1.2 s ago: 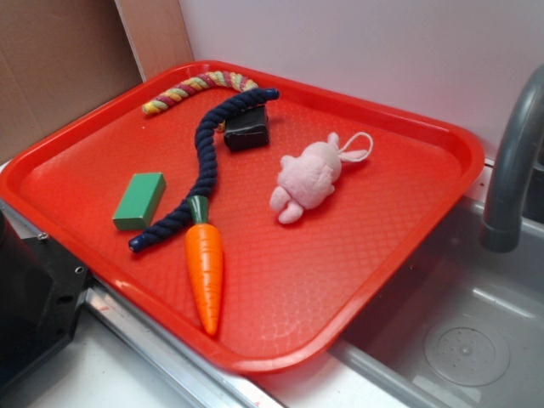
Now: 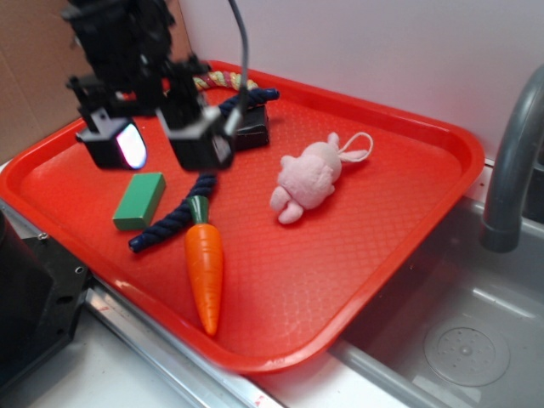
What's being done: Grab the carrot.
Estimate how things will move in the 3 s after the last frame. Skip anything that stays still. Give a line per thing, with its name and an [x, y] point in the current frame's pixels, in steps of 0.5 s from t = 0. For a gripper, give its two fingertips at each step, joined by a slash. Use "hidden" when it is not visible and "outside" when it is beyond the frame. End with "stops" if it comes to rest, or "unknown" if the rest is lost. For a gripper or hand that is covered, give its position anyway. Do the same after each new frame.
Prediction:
robot's right gripper: [143, 163]/[211, 161] [164, 239]/[234, 252] [185, 272]/[253, 283] [203, 277]/[254, 286] [172, 219]/[221, 226] [74, 48]/[111, 49] outside

